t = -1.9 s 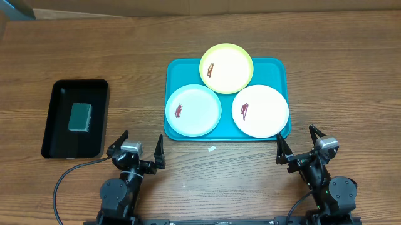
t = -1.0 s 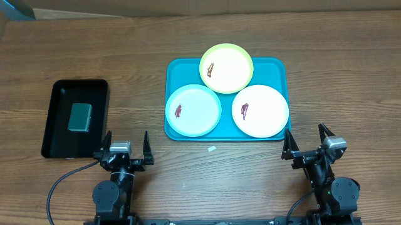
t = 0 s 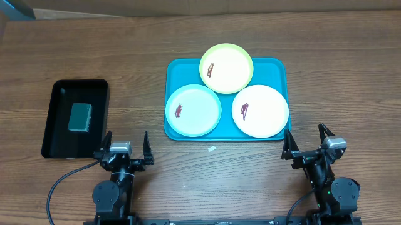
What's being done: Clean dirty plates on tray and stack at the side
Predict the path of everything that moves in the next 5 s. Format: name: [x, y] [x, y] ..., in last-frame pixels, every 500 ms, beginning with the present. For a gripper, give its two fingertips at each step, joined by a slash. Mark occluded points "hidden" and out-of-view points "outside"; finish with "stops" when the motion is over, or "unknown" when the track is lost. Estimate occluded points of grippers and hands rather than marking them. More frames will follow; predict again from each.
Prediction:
robot's left gripper: [112, 132]/[146, 132] [112, 132]/[146, 132] [139, 127]/[167, 138] [148, 128]/[172, 153] [103, 119]/[139, 120] [96, 97]/[132, 90] [89, 100]/[121, 91] [71, 110]/[100, 100] [73, 117]/[96, 110] [68, 120]/[93, 116] [74, 121]/[95, 119]

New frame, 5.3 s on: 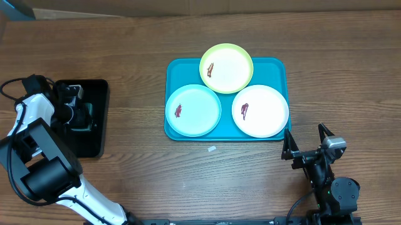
green sponge: [82, 117] [82, 117] [79, 116] [80, 116] [80, 116] [77, 110] [79, 101] [87, 115] [87, 114] [86, 110] [72, 93]
robot's left gripper: [80, 121]/[91, 120] [72, 119]/[93, 117] [76, 114]/[87, 112] [71, 117]/[93, 114] [82, 118]/[83, 118] [75, 104]/[75, 104] [84, 106]/[84, 106] [88, 118]/[89, 118] [87, 113]/[87, 113] [89, 121]/[90, 120] [70, 89]/[70, 89]

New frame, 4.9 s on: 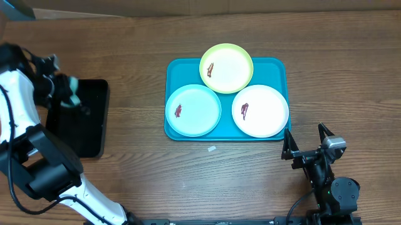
green sponge: [70, 92] [80, 99] [69, 100] [71, 105] [60, 88] [62, 95] [64, 102] [61, 97] [74, 98] [90, 65] [195, 81]
robot's left gripper: [71, 93]/[71, 93] [82, 104]/[82, 103] [61, 88]/[61, 88] [73, 114]/[73, 114] [70, 100]/[71, 100] [53, 89]/[53, 89] [76, 111]/[76, 111] [53, 86]/[53, 86] [77, 109]/[77, 109] [94, 53]/[94, 53] [206, 90]/[207, 90]

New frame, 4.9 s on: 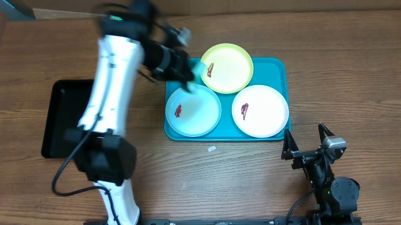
green sponge: [194, 76] [199, 99] [203, 113] [205, 117] [205, 117] [204, 117] [198, 114] stops
robot's left gripper: [194, 80]/[194, 80] [208, 110]/[208, 110] [205, 110]/[205, 110] [206, 113]/[206, 113] [205, 114]/[206, 114] [205, 113]/[206, 113] [197, 110]/[198, 110] stops
robot's right gripper: [287, 129]/[319, 124] [287, 129]/[319, 124] [287, 129]/[319, 124] [272, 139]/[295, 125] [291, 134]/[317, 119] [288, 101]/[316, 101] [274, 81]/[290, 85] [244, 88]/[261, 91] [233, 93]/[247, 95] [226, 90]/[239, 91] [218, 102]/[230, 103]

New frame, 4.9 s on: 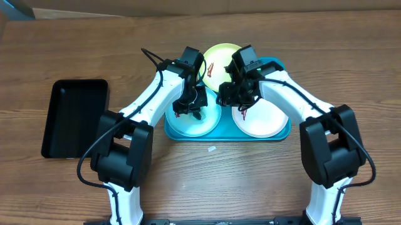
robot's right gripper: [218, 102]/[230, 103] [214, 105]/[226, 104] [216, 104]/[227, 104] [215, 105]/[226, 105] [215, 105]/[225, 105] [217, 106]/[224, 106] [218, 107]/[223, 107] [220, 109]/[220, 109] stops

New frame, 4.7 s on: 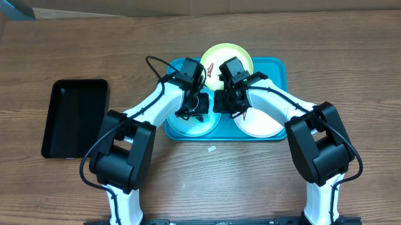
green sponge: [199, 117] [190, 116] [181, 114] [175, 113] [181, 112] [185, 112] [181, 111] [175, 108] [182, 107] [180, 108] [165, 109]
robot's left gripper: [200, 113]/[200, 113] [196, 113]/[196, 113] [179, 112]/[179, 112] [169, 110]/[169, 110] [179, 107]/[179, 107] [191, 108]/[191, 108] [173, 106]/[173, 106] [168, 106]/[168, 106] [187, 104]/[187, 104] [183, 104]/[183, 104] [163, 106]/[163, 106]

